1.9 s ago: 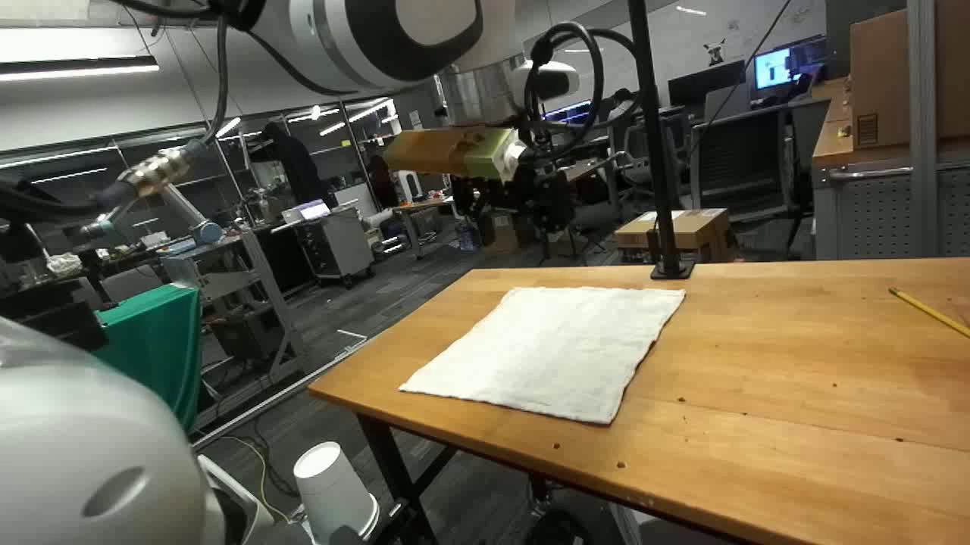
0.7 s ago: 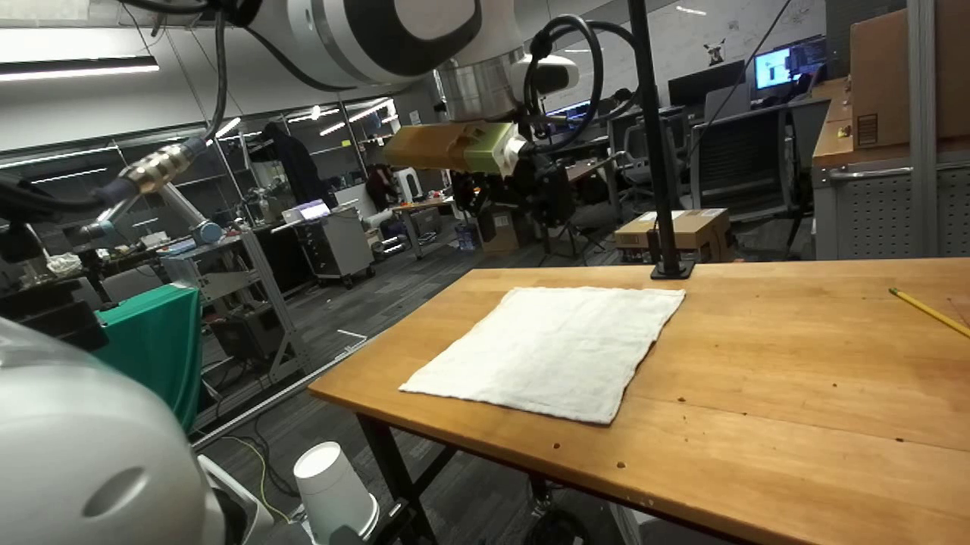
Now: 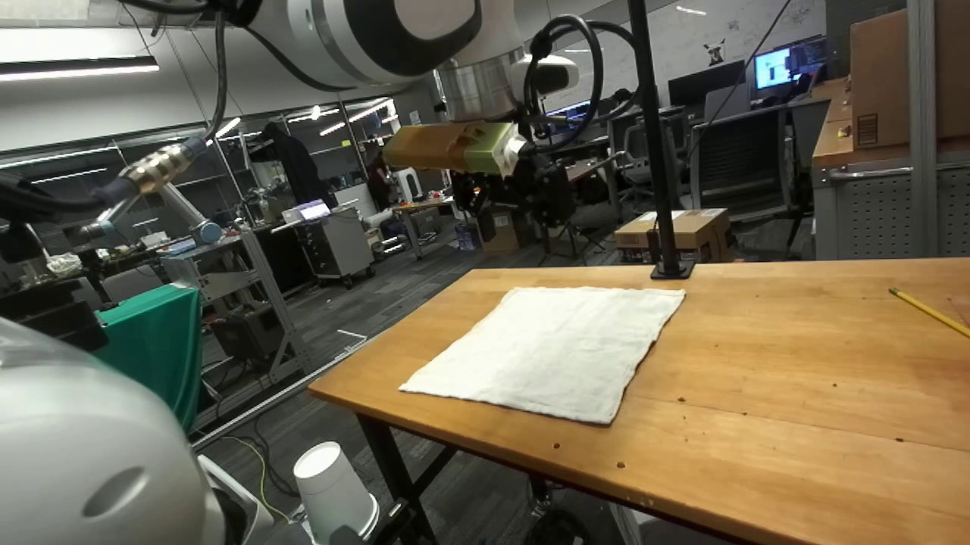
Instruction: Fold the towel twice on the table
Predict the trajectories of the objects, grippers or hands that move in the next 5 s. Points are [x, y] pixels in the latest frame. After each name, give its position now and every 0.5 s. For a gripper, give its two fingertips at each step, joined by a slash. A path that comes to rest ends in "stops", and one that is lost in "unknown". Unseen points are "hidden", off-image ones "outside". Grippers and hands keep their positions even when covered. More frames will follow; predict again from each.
gripper: [551, 249]/[493, 240] [557, 261]/[498, 253] [586, 285]/[524, 285] [589, 335]/[528, 334] [586, 378]/[525, 375] [600, 394]/[539, 393] [619, 412]/[554, 410] [623, 406]/[559, 405] [622, 410]/[560, 407] [618, 409]/[573, 407] [602, 396]/[595, 396]

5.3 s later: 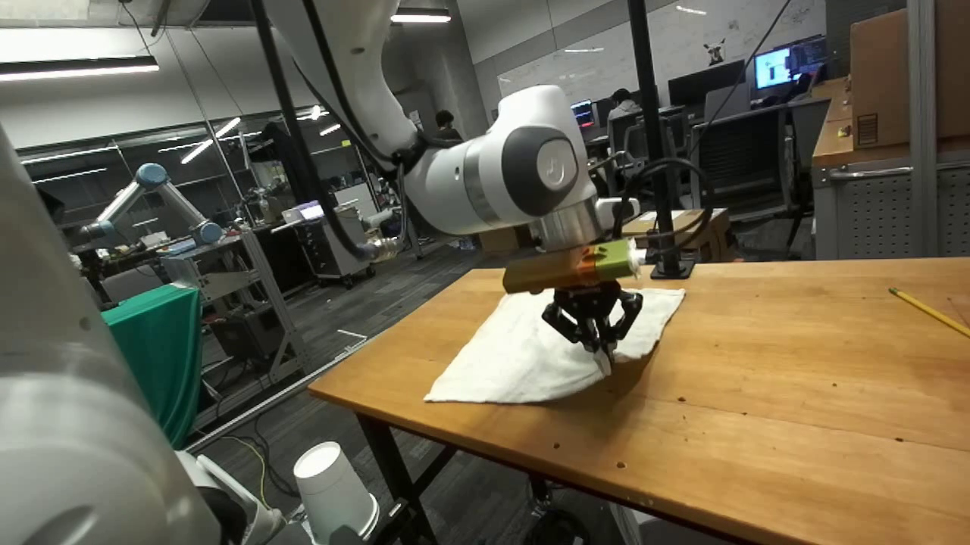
white towel: [546, 342] [546, 327] [547, 312] [539, 301] [517, 303] [521, 310] stops
gripper: [609, 364]/[605, 364] [590, 258]/[588, 259] [544, 229]/[541, 230] [504, 231]/[502, 232] [485, 231]/[483, 232] [508, 221]/[494, 223] [540, 206]/[502, 208] [597, 196]/[554, 204] [621, 218]/[578, 228] [633, 259]/[586, 267] [629, 266]/[582, 273]

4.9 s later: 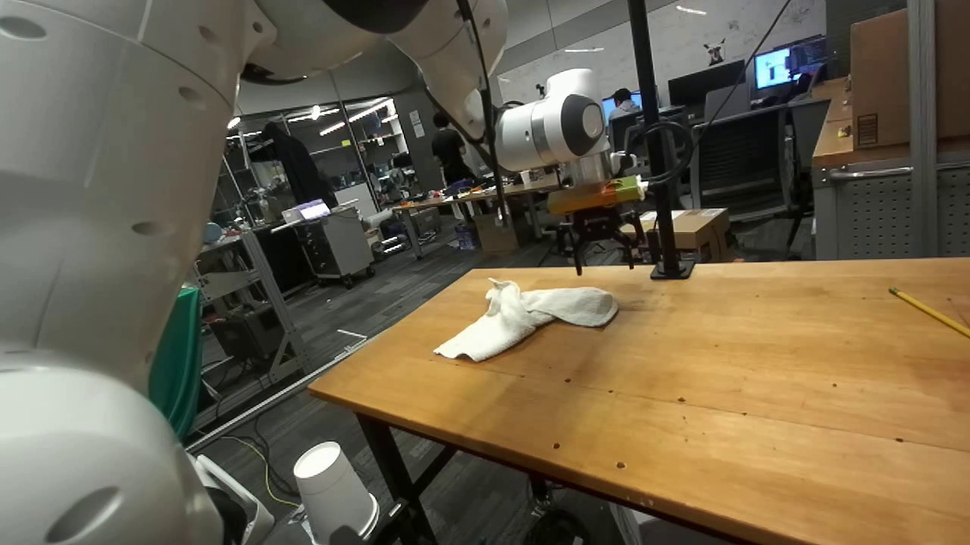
gripper: [630, 267]/[582, 274] [619, 259]/[573, 266] [603, 261]/[559, 267] [612, 277]/[569, 282] [626, 281]/[582, 286] [633, 288]/[588, 292] [628, 302]/[583, 305] [625, 302]/[579, 305] [614, 287]/[570, 289] [616, 299]/[572, 298] [613, 302]/[580, 301]

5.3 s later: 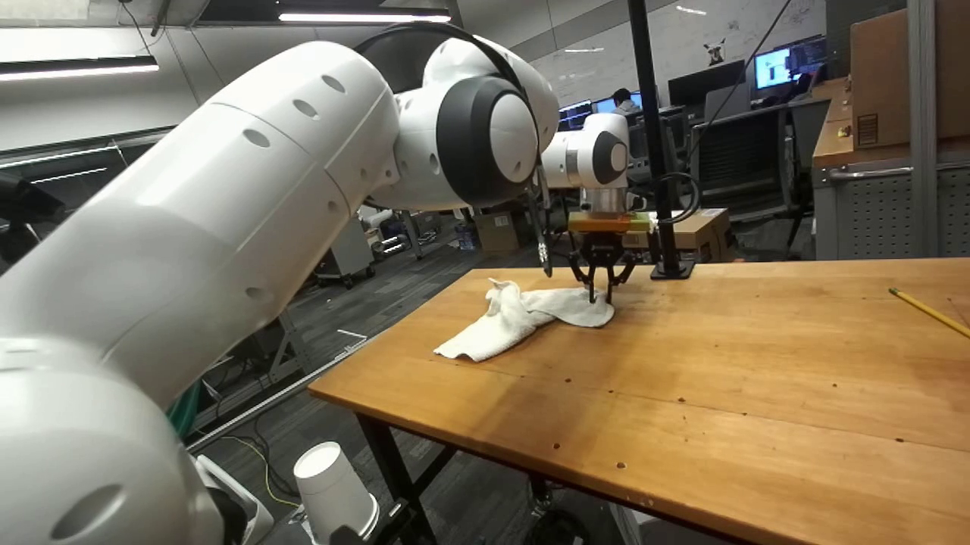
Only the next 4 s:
white towel: [524, 316] [524, 314] [513, 309] [500, 310] [502, 322] stops
gripper: [610, 303]/[593, 302] [605, 281]/[603, 281] [551, 234]/[550, 234] [494, 229]/[492, 229] [483, 247]/[479, 249] [478, 256]/[478, 256] [478, 257]/[477, 257] [487, 251]/[487, 251] [506, 250]/[506, 250]

